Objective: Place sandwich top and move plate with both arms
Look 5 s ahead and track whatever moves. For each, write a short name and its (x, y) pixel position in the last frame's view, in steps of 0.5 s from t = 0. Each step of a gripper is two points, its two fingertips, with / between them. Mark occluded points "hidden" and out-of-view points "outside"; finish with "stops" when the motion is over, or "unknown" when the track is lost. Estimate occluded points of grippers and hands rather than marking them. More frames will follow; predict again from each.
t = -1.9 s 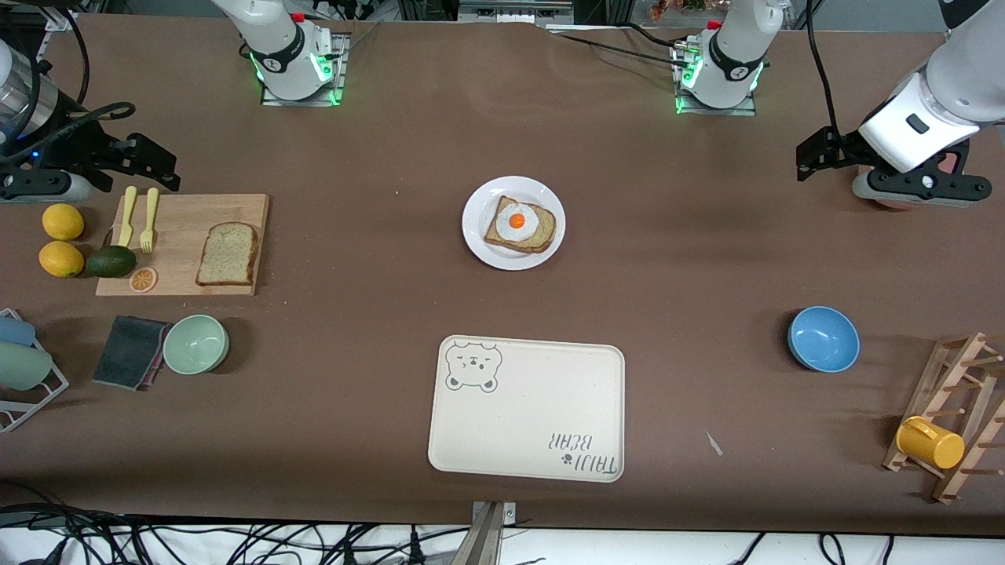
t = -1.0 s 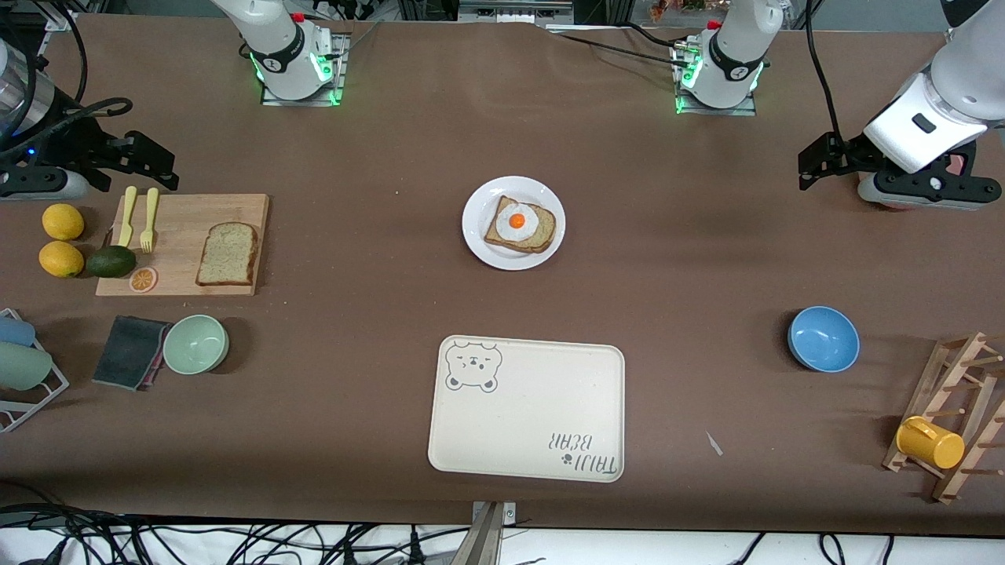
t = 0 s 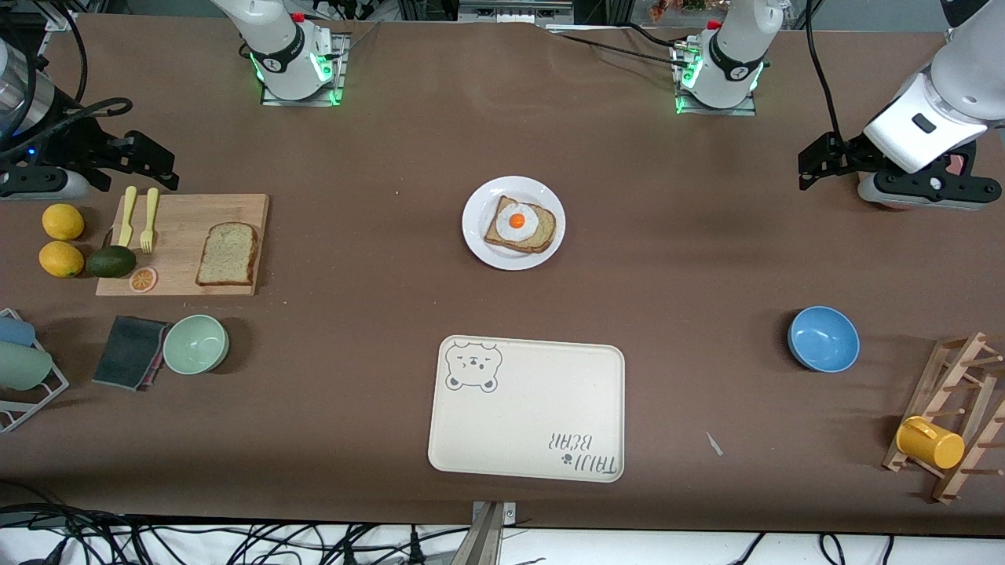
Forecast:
robot's right gripper: (111, 185)/(173, 184) (111, 185)/(173, 184) (111, 185)/(173, 184) (112, 185)/(173, 183) (121, 207)/(182, 204) (151, 244)/(208, 240) (181, 257)/(233, 256) (211, 258)/(258, 258) (228, 253)/(259, 253) (234, 255)/(255, 255) (236, 257)/(257, 257)

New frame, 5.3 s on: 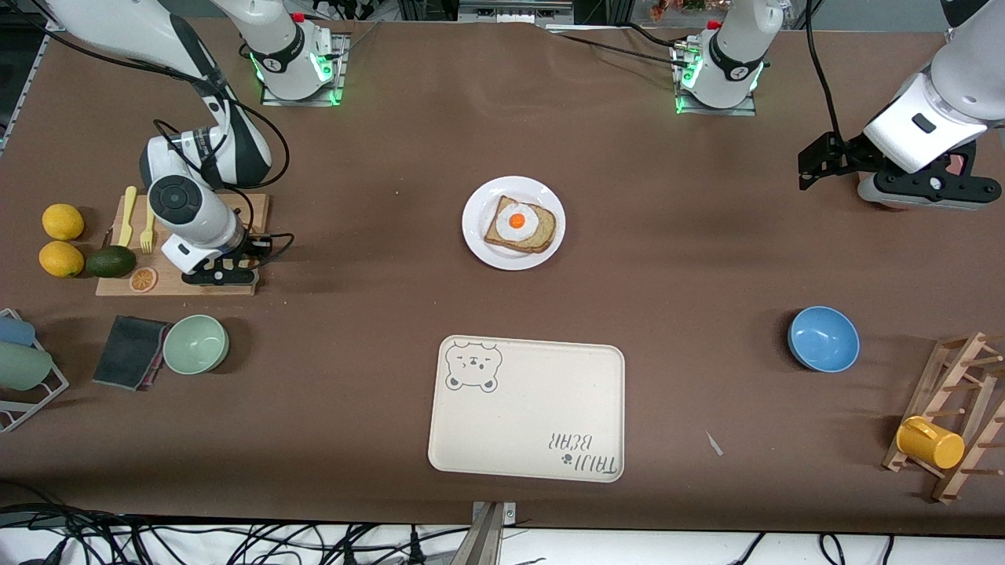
plain bread slice: (228, 253) (228, 253) (228, 253) (226, 267) (271, 275) (363, 249) (452, 220) (493, 212) (502, 213) stops
robot's right gripper: (237, 256)/(257, 256) (244, 257)/(248, 257) (244, 257)/(247, 257) (236, 264)/(238, 264) (277, 262)/(279, 262) (378, 234)/(380, 234) (470, 201)/(472, 201) (510, 202)/(511, 202) (506, 207)/(518, 209) (460, 225)/(503, 236) (329, 225)/(382, 230)

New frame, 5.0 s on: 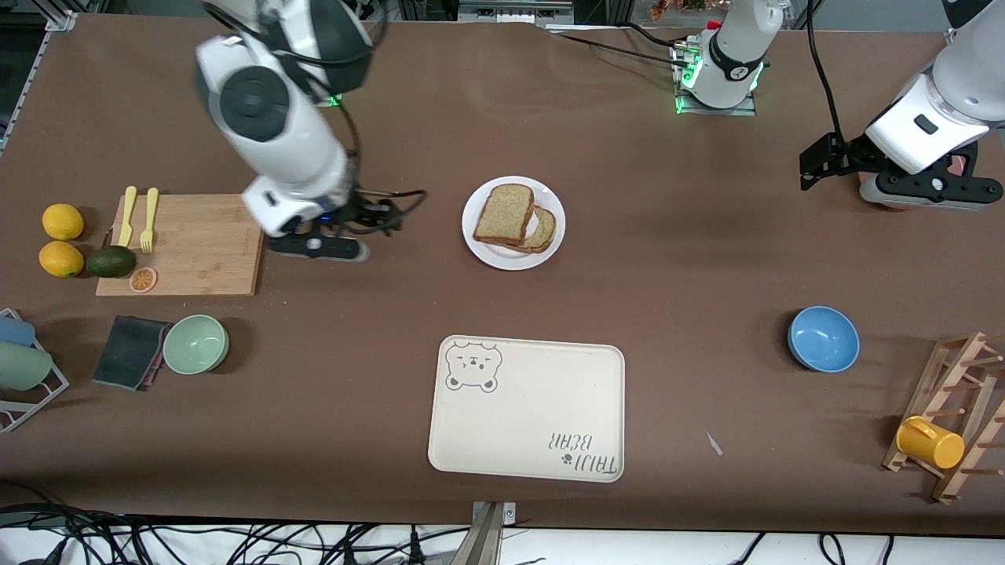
robot's left gripper: (804, 184)/(867, 191) (799, 186)/(862, 193) (739, 197)/(793, 209) (645, 237)/(684, 249) (599, 243)/(626, 259) (570, 245)/(586, 260) (546, 253)/(559, 266) (534, 251)/(544, 261) (530, 257)/(536, 263) stops
robot's right gripper: (334, 225)/(386, 231) (215, 206)/(273, 209) (133, 196)/(194, 197) (120, 190)/(182, 191) (105, 191)/(167, 193) (94, 191)/(156, 195) (85, 191)/(148, 195) (84, 191)/(147, 195) (74, 190)/(137, 195) stops

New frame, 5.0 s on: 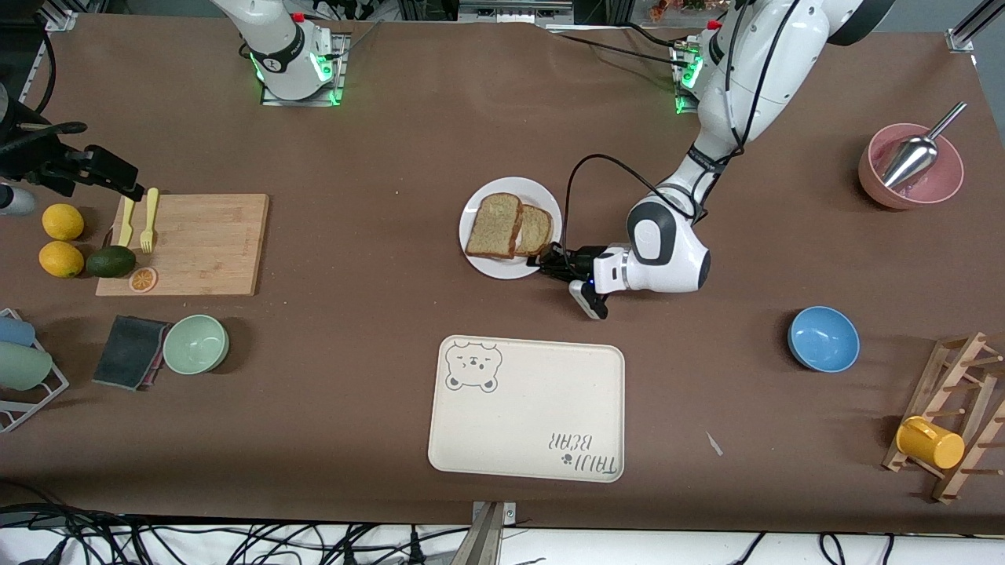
plain bread slice: (495, 226) (502, 246) (525, 304) (551, 368) (551, 396) (537, 397) (527, 392) stops
white round plate: (510, 228) (519, 248) (540, 304) (564, 364) (562, 388) (548, 387) (538, 383) stops
toast with fried egg: (518, 229) (528, 249) (551, 302) (575, 361) (573, 384) (559, 384) (549, 380) stops
robot's left gripper: (527, 262)/(528, 263) (539, 281)/(540, 283) (557, 334)/(558, 336) (602, 395)/(603, 396) (607, 417)/(608, 417) (585, 413)/(586, 413) (573, 406)/(573, 407) (573, 408)/(575, 409) (583, 415)/(596, 423) (607, 412)/(629, 428) (664, 372)/(694, 391)

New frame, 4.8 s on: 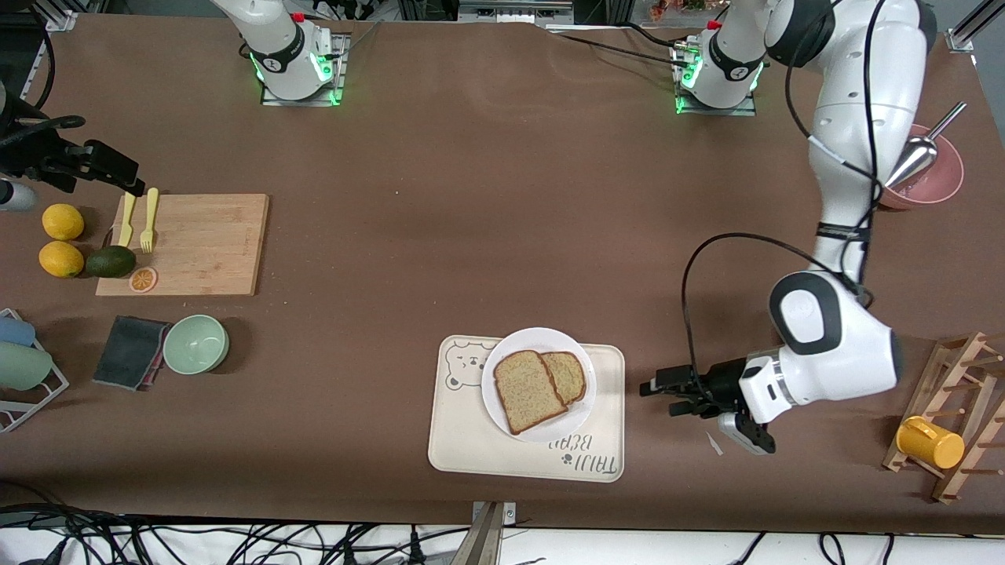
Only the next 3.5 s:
robot's left gripper: (642, 389)/(669, 408) (708, 334)/(748, 352) (767, 285)/(823, 298) (800, 237)/(863, 244) (818, 209)/(881, 213) stops

